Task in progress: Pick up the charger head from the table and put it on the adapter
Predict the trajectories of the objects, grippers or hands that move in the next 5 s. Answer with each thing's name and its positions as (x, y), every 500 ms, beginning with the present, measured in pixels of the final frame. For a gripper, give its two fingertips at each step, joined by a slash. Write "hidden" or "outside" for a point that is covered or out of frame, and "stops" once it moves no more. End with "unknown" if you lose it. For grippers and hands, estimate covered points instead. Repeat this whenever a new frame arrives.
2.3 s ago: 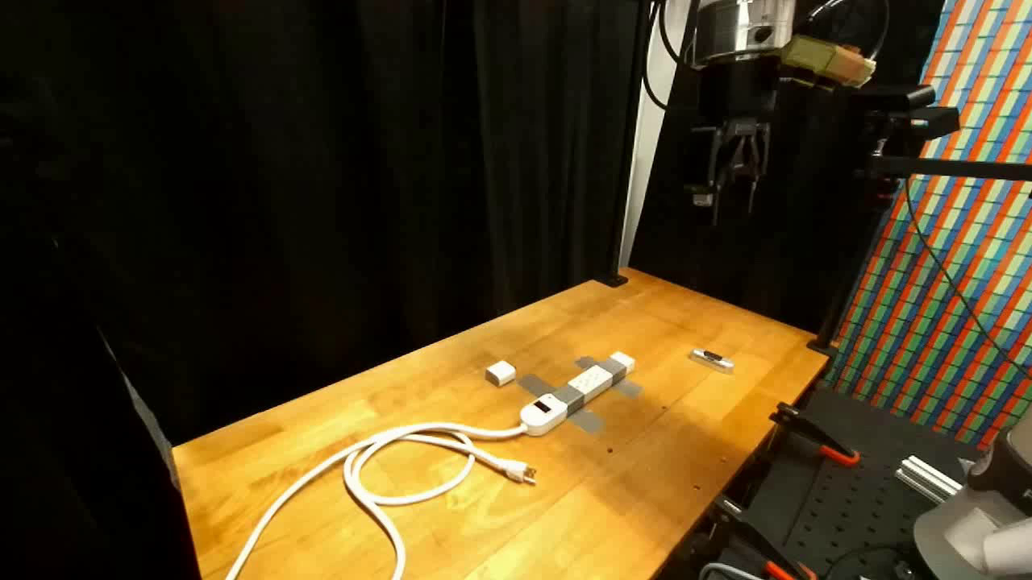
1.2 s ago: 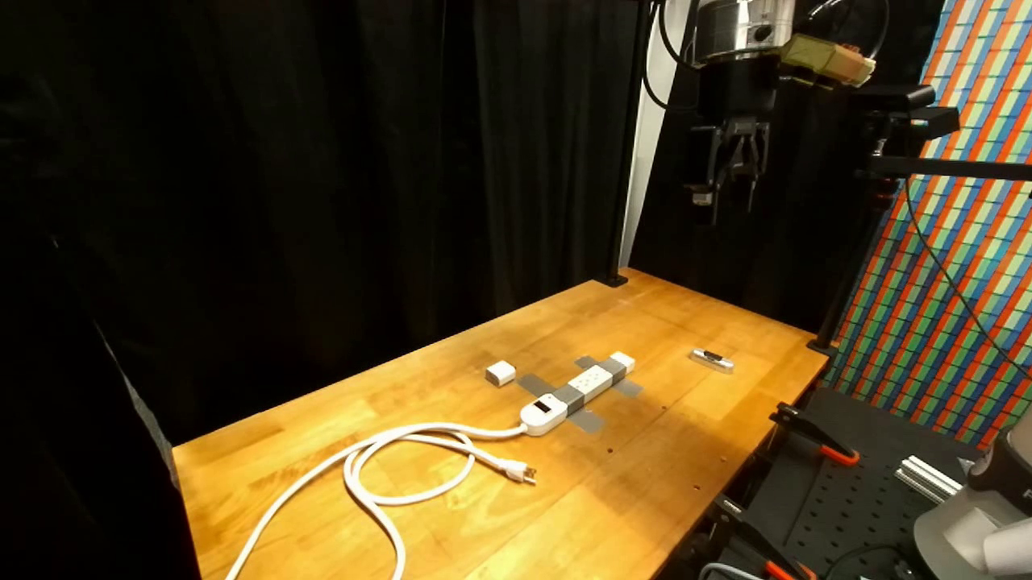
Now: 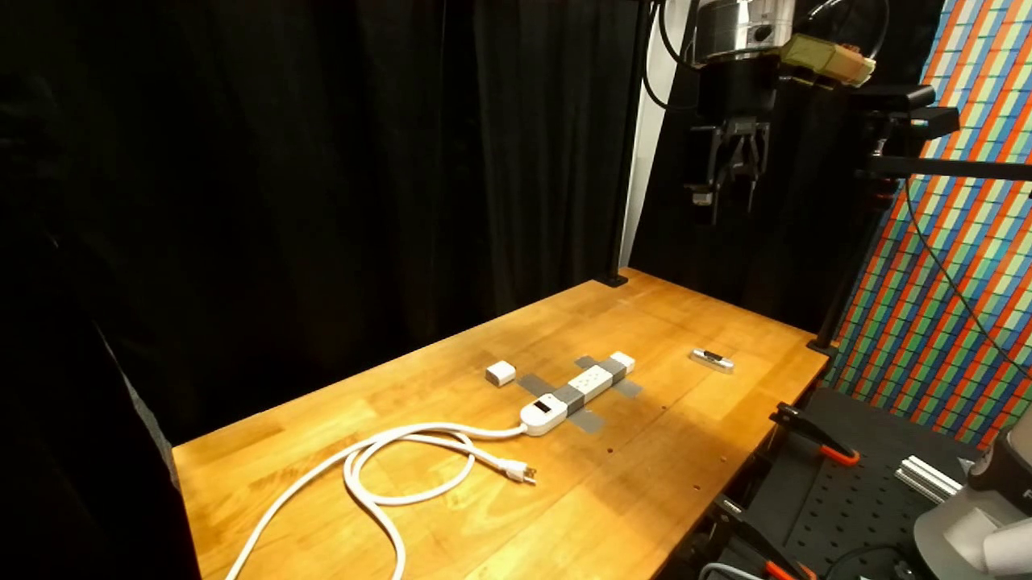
gripper: (739, 212)/(707, 225) (739, 212)/(707, 225) (739, 212)/(707, 225) (739, 212)/(707, 225) (739, 212)/(707, 225) (739, 219)/(707, 232) (739, 220)/(708, 234) (737, 221)/(707, 235) (737, 222)/(707, 235) (704, 212)/(659, 223) (671, 213)/(620, 231)

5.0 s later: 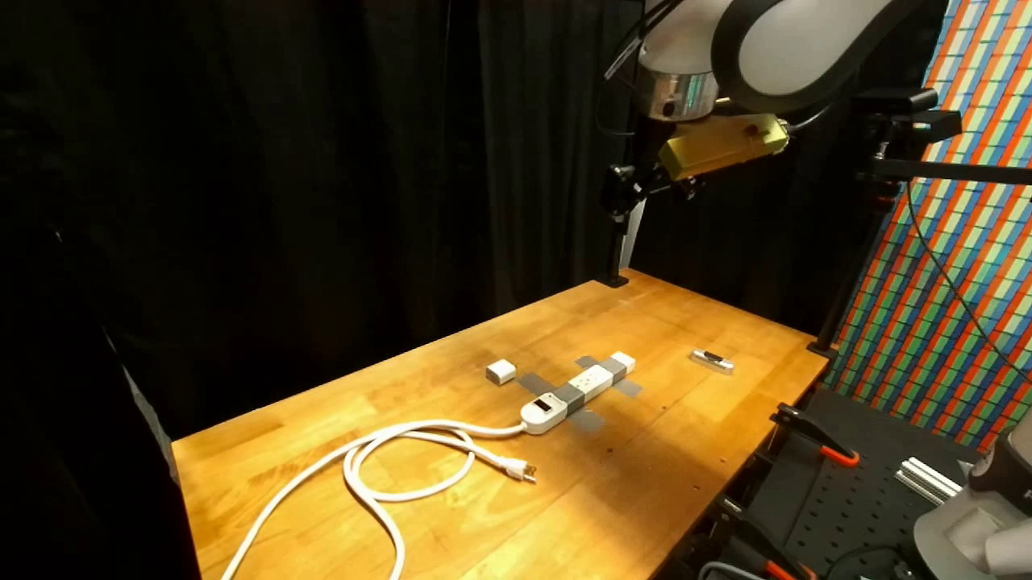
gripper: (671, 213)/(620, 231) (652, 271)/(595, 298) (644, 284)/(588, 311) (616, 267)/(560, 280) (550, 308)/(505, 303) (528, 343)/(495, 325) (515, 370)/(484, 348) (509, 378)/(479, 357) (511, 375)/(495, 365) stops

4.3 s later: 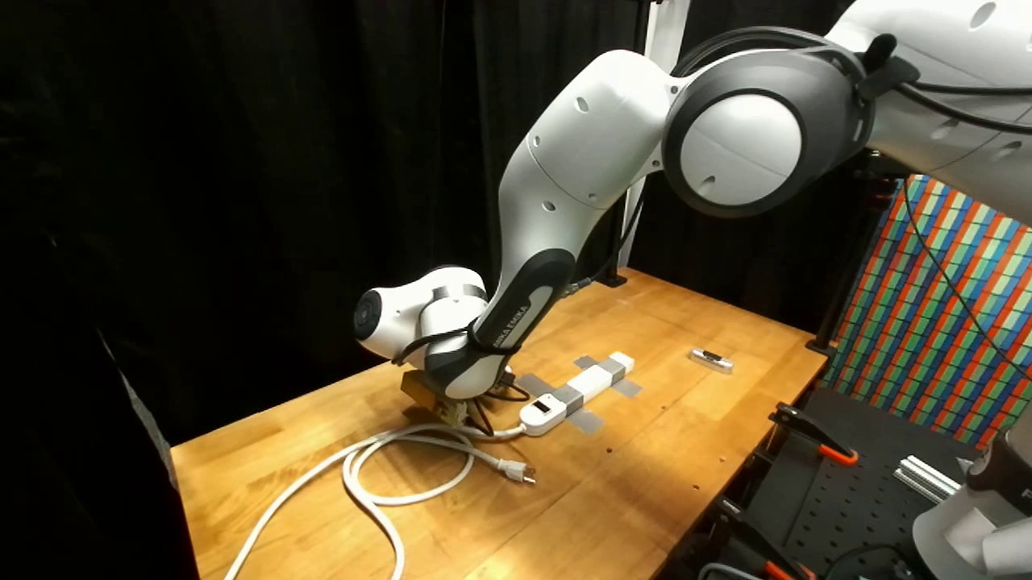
gripper: (510, 377)/(490, 365) (513, 380)/(484, 365) (512, 376)/(495, 368) (520, 356)/(503, 350) (543, 330)/(526, 322) (562, 369)/(544, 357) (577, 358)/(557, 345) (582, 363)/(562, 351) (582, 371)/(563, 362) stops

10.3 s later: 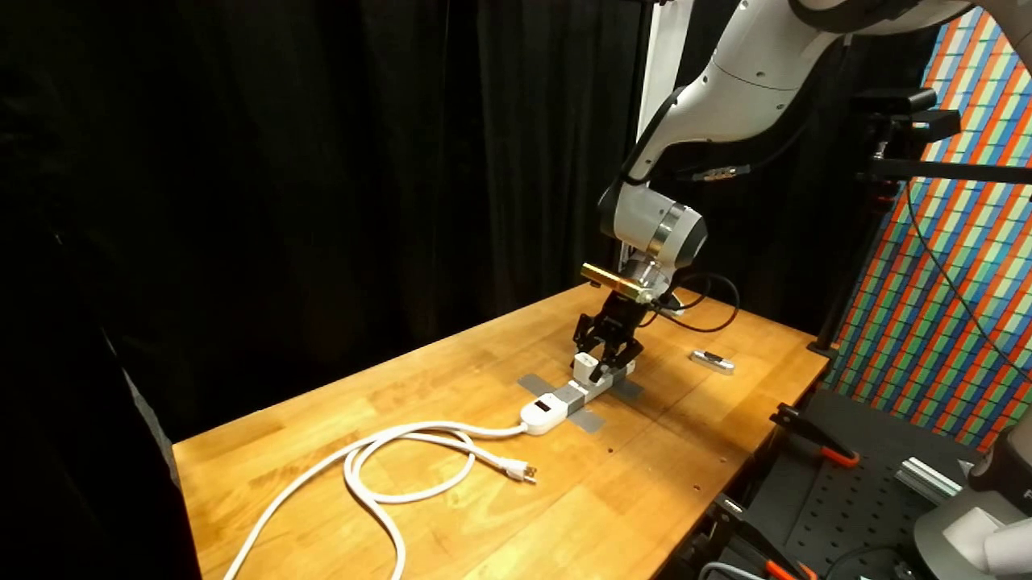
gripper: (593, 383)/(575, 372) (592, 385)/(575, 374) (592, 386)/(575, 374) (609, 403)/(583, 384) (613, 399)/(582, 375) (610, 361)/(577, 339) (615, 342)/(586, 330) (600, 348)/(595, 346) (596, 353)/(592, 351) (590, 359)/(587, 357) (586, 363)/(584, 361)

